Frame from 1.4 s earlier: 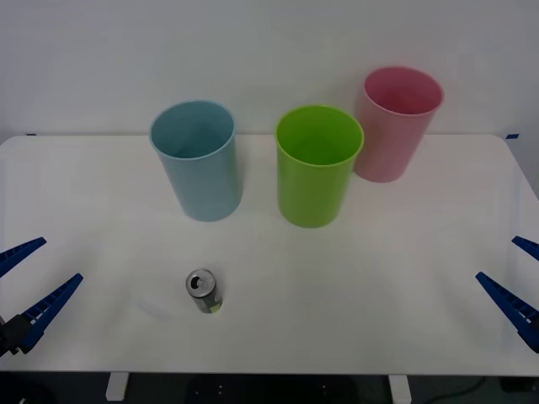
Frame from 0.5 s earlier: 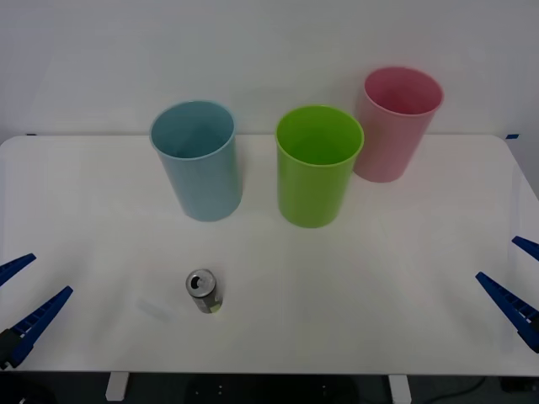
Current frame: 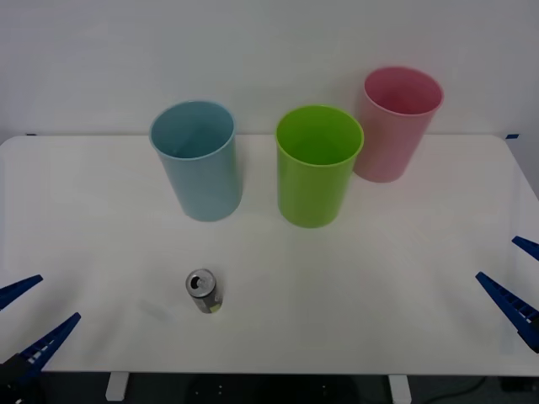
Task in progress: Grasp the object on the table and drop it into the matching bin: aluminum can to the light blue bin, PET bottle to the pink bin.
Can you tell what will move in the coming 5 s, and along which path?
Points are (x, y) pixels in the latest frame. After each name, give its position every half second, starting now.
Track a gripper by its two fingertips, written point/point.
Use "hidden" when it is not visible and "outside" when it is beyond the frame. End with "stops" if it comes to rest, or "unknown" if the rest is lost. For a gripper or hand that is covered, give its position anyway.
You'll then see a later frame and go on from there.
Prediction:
black aluminum can: (204, 291) (204, 291) (204, 291) (204, 291) (204, 291) (204, 291) (204, 291) (204, 291) (205, 292) (202, 291) (184, 279)
robot's left gripper: (71, 311)/(36, 278) (99, 332)/(68, 293) (129, 337)/(100, 295) (158, 331)/(129, 290) (181, 319)/(153, 280) (200, 310)/(174, 271) (220, 306)/(194, 265) (233, 302)/(206, 262) (227, 294)/(211, 269) (216, 280)/(215, 278) (200, 269)/(198, 267)

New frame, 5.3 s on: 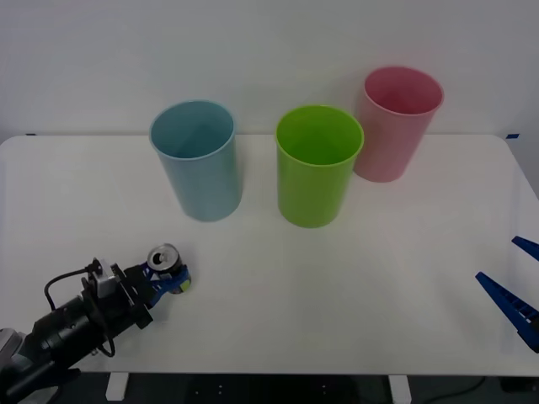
black aluminum can: (169, 268) (146, 244) (127, 209) (104, 172) (90, 132) (102, 99) (134, 82) (161, 77) (171, 87) (177, 107) hidden
robot's left gripper: (184, 259)/(182, 256) (160, 233)/(158, 231) (142, 195)/(140, 193) (118, 157)/(116, 156) (97, 116)/(94, 115) (110, 80)/(108, 80) (146, 69)/(143, 68) (176, 65)/(173, 63) (179, 66)/(176, 64) (193, 74)/(160, 57) (191, 78)/(151, 59)

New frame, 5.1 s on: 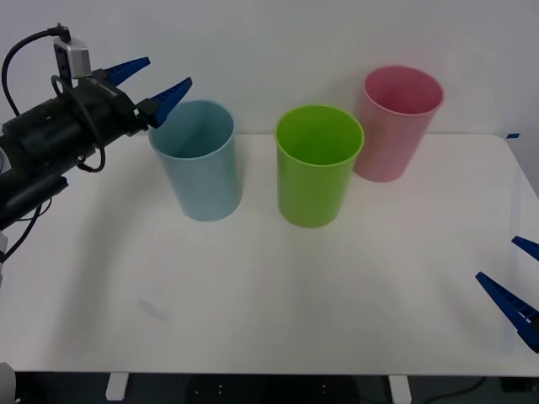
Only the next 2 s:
robot's left gripper: (186, 79)/(147, 60) (156, 97)/(118, 78) (120, 142)/(85, 117) (90, 195)/(52, 161) (56, 229)/(18, 192)

